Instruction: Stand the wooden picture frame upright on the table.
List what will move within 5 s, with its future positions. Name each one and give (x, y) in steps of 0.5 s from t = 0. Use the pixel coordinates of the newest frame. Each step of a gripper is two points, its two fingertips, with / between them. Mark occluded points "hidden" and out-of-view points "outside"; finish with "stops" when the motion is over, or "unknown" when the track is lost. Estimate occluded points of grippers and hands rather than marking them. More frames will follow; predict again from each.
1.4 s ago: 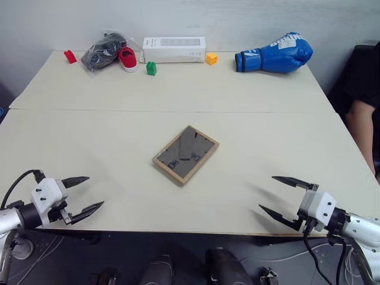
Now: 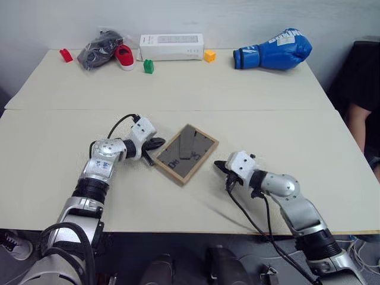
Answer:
wooden picture frame: (186, 154) (194, 161) (197, 163) (195, 163) (193, 164) (193, 166) (195, 166) (193, 167) (189, 167) (185, 166) (185, 168)
left gripper: (164, 142)/(165, 140) (170, 168)/(170, 166) (154, 166)/(152, 166) (172, 160)/(169, 166) (185, 162)/(181, 168) (181, 167)/(178, 169) (185, 168)/(182, 171) (192, 172)/(188, 175) (188, 174)/(185, 176) (183, 175)/(180, 177) (182, 178)/(179, 180)
right gripper: (214, 163)/(214, 162) (219, 165)/(220, 163) (226, 162)/(227, 160) (219, 158)/(220, 157) (212, 156)/(212, 155) (212, 159)/(212, 158) (213, 162)/(214, 160) (212, 162)/(212, 160) (201, 163)/(202, 156) (185, 164)/(187, 148) (171, 170)/(182, 147)

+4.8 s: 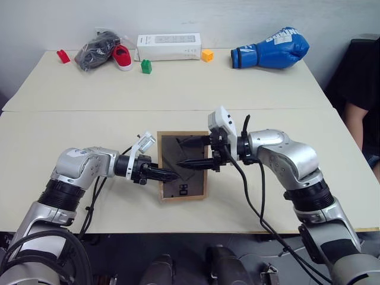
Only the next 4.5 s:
wooden picture frame: (183, 166) (186, 169) (181, 166) (176, 162) (185, 164) (192, 143) (203, 118) (203, 131) (205, 134) (207, 134)
left gripper: (180, 176)/(177, 178) (183, 177)/(180, 179) (177, 171)/(175, 173) (171, 165)/(169, 169) (179, 166)/(176, 170) (156, 158)/(153, 154) (140, 165)/(137, 150) (142, 174)/(138, 154) (142, 176)/(138, 155) (136, 181)/(131, 159)
right gripper: (176, 164)/(179, 142) (174, 177)/(184, 150) (200, 173)/(203, 142) (216, 155)/(220, 137) (194, 147)/(197, 162) (200, 143)/(202, 142) (207, 132)/(210, 125) (207, 143)/(211, 140) (208, 151)/(212, 147) (219, 164)/(225, 150)

